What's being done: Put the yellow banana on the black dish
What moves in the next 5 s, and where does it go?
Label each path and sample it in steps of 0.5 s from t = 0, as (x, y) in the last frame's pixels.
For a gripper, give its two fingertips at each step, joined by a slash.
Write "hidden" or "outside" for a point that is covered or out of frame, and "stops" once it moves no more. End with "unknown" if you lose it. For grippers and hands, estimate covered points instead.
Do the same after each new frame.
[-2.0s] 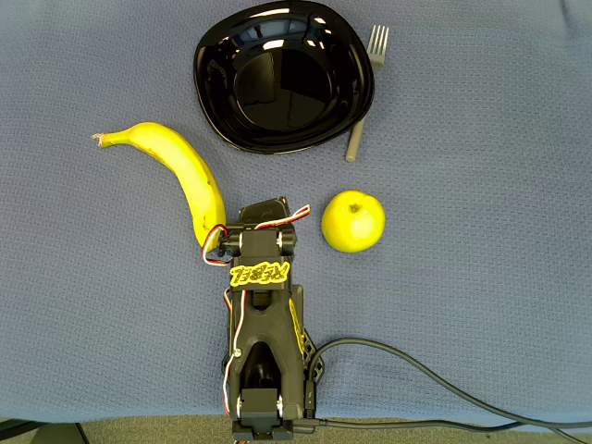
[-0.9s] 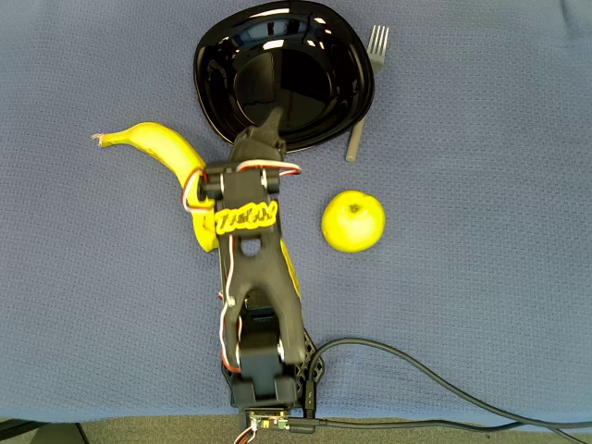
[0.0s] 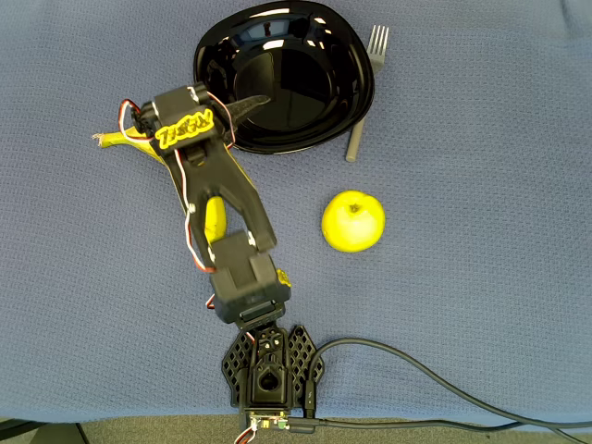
black robot gripper: (181, 135)/(270, 98) (176, 150)/(258, 114) (170, 165)/(245, 131) (167, 174)/(235, 145) (168, 174)/(229, 154) (181, 176)/(239, 159) (180, 178)/(230, 154) (180, 178)/(225, 155) (183, 178)/(214, 160) (185, 178)/(209, 161) (189, 178)/(213, 161)

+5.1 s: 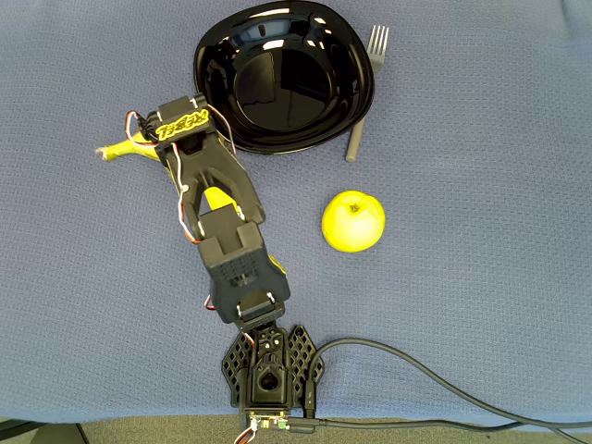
yellow banana: (192, 166) (195, 157) (214, 116) (252, 79) (279, 59) (294, 51) (306, 58) (310, 65) stops
black robot gripper: (190, 178)/(214, 161) (191, 166)/(217, 151) (206, 123)/(234, 108) (242, 86)/(272, 73) (266, 68)/(297, 56) (280, 61)/(311, 50) (281, 63)/(322, 54) (265, 65)/(306, 56) (259, 69)/(280, 65) (266, 99)/(275, 97) (275, 144)/(283, 143)

